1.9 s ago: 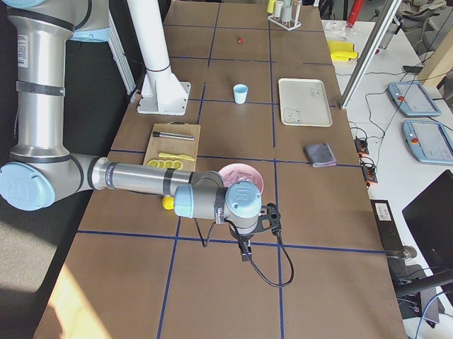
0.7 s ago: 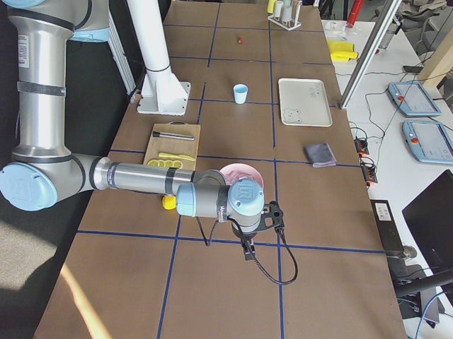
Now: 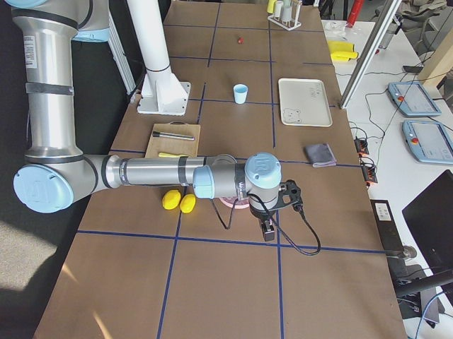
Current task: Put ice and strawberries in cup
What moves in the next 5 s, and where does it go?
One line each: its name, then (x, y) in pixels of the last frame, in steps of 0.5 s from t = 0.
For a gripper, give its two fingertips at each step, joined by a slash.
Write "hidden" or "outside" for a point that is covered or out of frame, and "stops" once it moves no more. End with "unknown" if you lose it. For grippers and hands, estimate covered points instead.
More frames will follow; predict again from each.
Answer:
robot's right gripper: (259, 210)/(266, 235) (255, 186)/(261, 209) (249, 176)/(255, 195) (246, 179)/(253, 190) (247, 182)/(253, 192) (248, 183)/(254, 193) (246, 185)/(252, 195) (244, 185)/(249, 195) (242, 187)/(248, 197) (242, 188)/(247, 198) (243, 191)/(246, 196)

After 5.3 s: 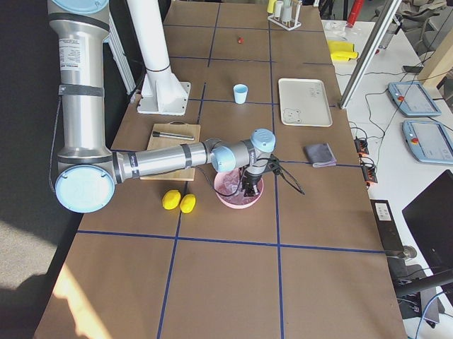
clear ice cube: (248, 195) (253, 164) (257, 134) (256, 107) (250, 91) (246, 88) (243, 84) hidden hidden hidden hidden
robot's right gripper: (243, 191)/(246, 195) (245, 175)/(247, 180) (253, 143)/(255, 147) (254, 99)/(256, 103) (248, 89)/(249, 92) (242, 85)/(243, 88) (241, 82)/(241, 85) (241, 79)/(242, 85) (241, 71)/(243, 84) (243, 66)/(244, 80) (244, 87)/(248, 101)

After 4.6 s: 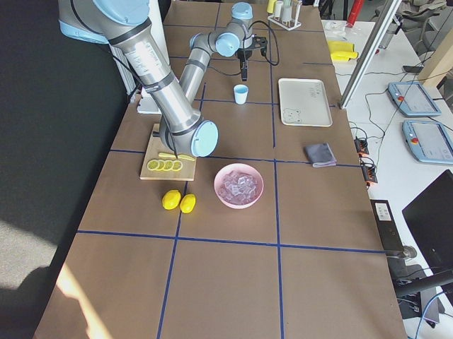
robot's right gripper: (244, 67)/(244, 81) (244, 93)/(248, 107) (237, 128)/(244, 143) (230, 159)/(239, 175) (232, 175)/(241, 191) (231, 179)/(240, 195) (231, 181)/(239, 195) (231, 182)/(238, 194) (231, 184)/(237, 193) stops

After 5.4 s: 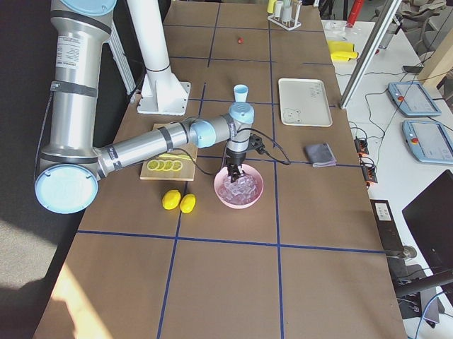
clear ice cube: (233, 180) (238, 150) (243, 120) (246, 94) (242, 86) hidden hidden hidden hidden hidden hidden
robot's right gripper: (230, 178)/(233, 182) (233, 159)/(235, 163) (248, 118)/(249, 122) (243, 89)/(244, 93) (240, 82)/(241, 85) (242, 82)/(243, 85) (241, 76)/(243, 86) (245, 87)/(249, 99) (248, 116)/(257, 129) (245, 146)/(257, 160) (245, 164)/(257, 180)

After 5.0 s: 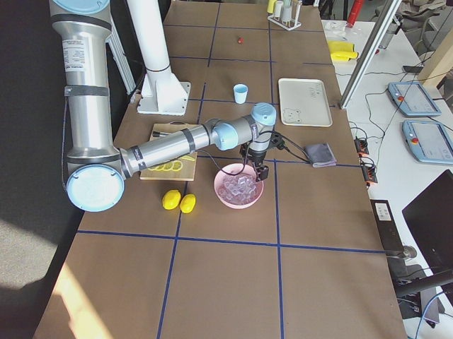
clear ice cube: (244, 184) (244, 184) (244, 184) (244, 184) (244, 184) (244, 184) (243, 179) (242, 172) (242, 163) (243, 145) (246, 114)
robot's left gripper: outside outside outside outside outside outside outside outside outside (248, 7)/(248, 13) (243, 17)/(244, 24)
robot's right gripper: (245, 165)/(257, 180) (242, 171)/(253, 186) (238, 172)/(247, 186) (235, 173)/(243, 187) (237, 174)/(243, 185) (237, 175)/(243, 185) (238, 178)/(242, 183) (239, 176)/(242, 180) (239, 160)/(241, 164) (242, 141)/(244, 145) (246, 110)/(247, 114)

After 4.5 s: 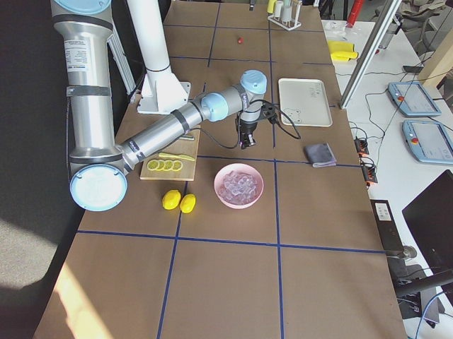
clear ice cube: (243, 148) (245, 117) (242, 95) (237, 82) (240, 81) hidden hidden hidden hidden hidden hidden
robot's left gripper: (248, 5)/(249, 12) (244, 16)/(245, 23) (243, 19)/(244, 27) (243, 19)/(244, 27) (243, 19)/(244, 27) (244, 19)/(244, 27) (244, 19)/(244, 27) (244, 20)/(244, 27) (242, 24)/(243, 32) (243, 30)/(244, 38) (240, 33)/(241, 40)
robot's right gripper: (242, 143)/(244, 147) (246, 114)/(247, 118) (240, 87)/(241, 91) (236, 81)/(237, 85) (240, 79)/(240, 82) (241, 80)/(242, 84) (241, 83)/(241, 86) (242, 76)/(242, 87) (247, 74)/(248, 87) (252, 85)/(256, 99) (258, 99)/(264, 113)

